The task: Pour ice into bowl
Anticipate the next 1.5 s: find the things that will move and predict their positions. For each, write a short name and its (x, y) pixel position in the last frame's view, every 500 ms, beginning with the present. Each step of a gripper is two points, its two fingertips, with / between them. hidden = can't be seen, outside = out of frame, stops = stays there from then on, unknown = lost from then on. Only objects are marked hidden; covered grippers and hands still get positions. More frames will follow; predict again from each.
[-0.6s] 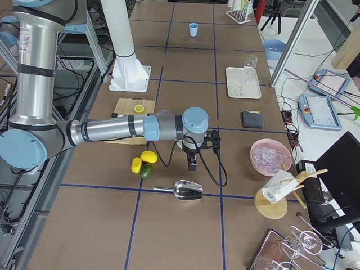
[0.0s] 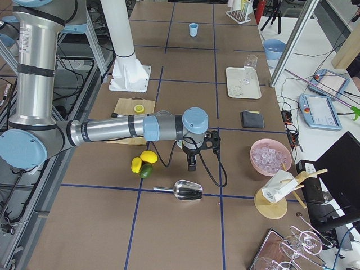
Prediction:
robot's right gripper: (189, 148)/(191, 167) (188, 150)/(189, 168) (187, 150)/(188, 169) (184, 159)/(187, 178)

